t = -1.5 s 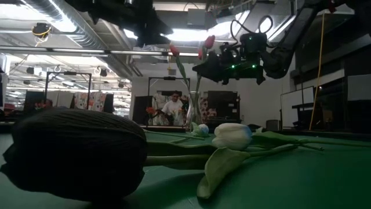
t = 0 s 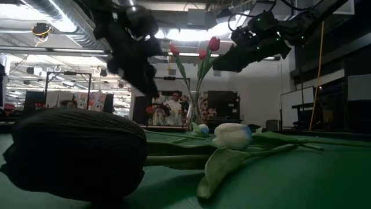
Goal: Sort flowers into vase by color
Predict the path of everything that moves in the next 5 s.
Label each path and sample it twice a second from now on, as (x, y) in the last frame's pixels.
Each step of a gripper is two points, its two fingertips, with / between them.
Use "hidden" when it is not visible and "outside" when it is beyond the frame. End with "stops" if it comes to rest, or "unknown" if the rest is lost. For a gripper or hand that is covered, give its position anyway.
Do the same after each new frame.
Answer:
black tulip: (155, 132) (155, 133) (155, 133) (149, 117) (162, 91) (178, 72) (194, 55) (203, 47) (203, 46) (210, 29) (269, 9)
left gripper: (158, 97)/(149, 96) (151, 112)/(142, 112) (144, 127)/(135, 127) (146, 119)/(141, 120) (163, 93)/(160, 94) (182, 72)/(178, 73) (201, 50)/(198, 51) (209, 40)/(206, 42) (213, 39)/(209, 41) (212, 13)/(206, 19) (200, 9)/(196, 11)
right gripper: (211, 63)/(213, 69) (217, 59)/(217, 65) (223, 54)/(222, 62) (228, 50)/(225, 60) (229, 44)/(225, 54) (223, 40)/(220, 51) (218, 42)/(216, 54) (218, 47)/(217, 54) (219, 51)/(218, 54) (214, 37)/(213, 39) outside

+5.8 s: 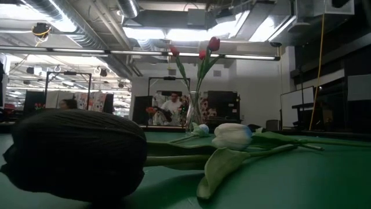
black tulip: (339, 41) (350, 64) (360, 70) hidden hidden hidden hidden hidden hidden hidden hidden

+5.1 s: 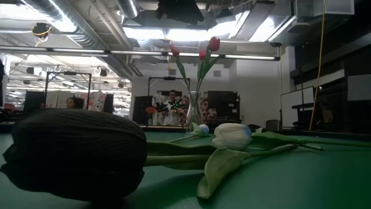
left gripper: (203, 20)/(196, 24) (203, 20)/(196, 24) (203, 20)/(196, 24) (203, 21)/(196, 25) (202, 23)/(196, 26) (201, 25)/(194, 29) (200, 25)/(193, 30) (199, 26)/(192, 31) (196, 34)/(190, 38) (193, 42)/(188, 46) (189, 46)/(184, 51)
right gripper: outside outside outside outside outside outside outside (320, 6)/(320, 10) outside outside (308, 43)/(312, 48)

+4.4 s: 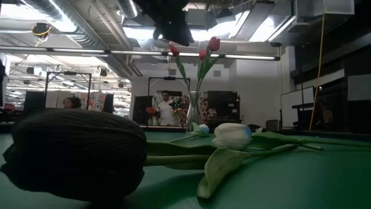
black tulip: (278, 136) (278, 136) (278, 136) (278, 136) (278, 136) (278, 136) (278, 136) (278, 136) (279, 136) (281, 136) (271, 110)
left gripper: (194, 42)/(188, 46) (191, 45)/(185, 49) (184, 50)/(179, 55) (181, 52)/(176, 56) stops
right gripper: outside (312, 35)/(315, 41) (290, 71)/(295, 76) (264, 99)/(271, 105) (260, 125)/(273, 130) (263, 133)/(275, 136) (266, 135)/(275, 137) (263, 134)/(275, 137) (262, 135)/(278, 138) (267, 136)/(274, 138) (261, 109)/(266, 111)

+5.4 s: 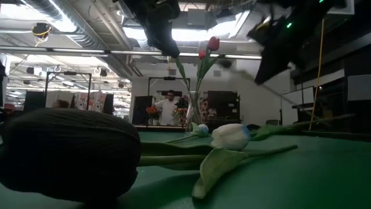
black tulip: (261, 85) (295, 59) (329, 33) (351, 38) hidden hidden hidden hidden hidden hidden hidden
white and blue tulip: (260, 132) (260, 135) (260, 139) stops
right gripper: (255, 82)/(259, 85) (284, 48)/(287, 51) (312, 15)/(315, 18) (332, 16)/(334, 19) outside outside outside outside outside outside outside

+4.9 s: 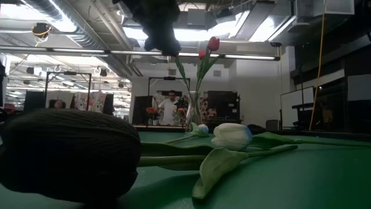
black tulip with green leaves: (119, 157) (119, 157) (119, 157) (119, 157) (119, 157) (119, 157) (119, 157) (119, 157) (124, 146) (137, 117) (166, 57)
white and blue tulip: (260, 139) (260, 139) (260, 139) (260, 139) (260, 139) (260, 139) (260, 139) (260, 139) (258, 138) (252, 134) (244, 134)
left gripper: (180, 49)/(176, 56) (176, 46)/(173, 50) (176, 46)/(172, 49) (176, 46)/(172, 49) (164, 41)/(161, 44) (157, 29)/(153, 32) stops
right gripper: outside (351, 17)/(355, 28) (337, 4)/(342, 11) (261, 2)/(272, 14) (217, 39)/(237, 37) (238, 69)/(268, 66) (235, 114)/(270, 114) (234, 147)/(265, 150) (237, 147)/(258, 153) (231, 131)/(241, 135) (212, 73)/(217, 76)

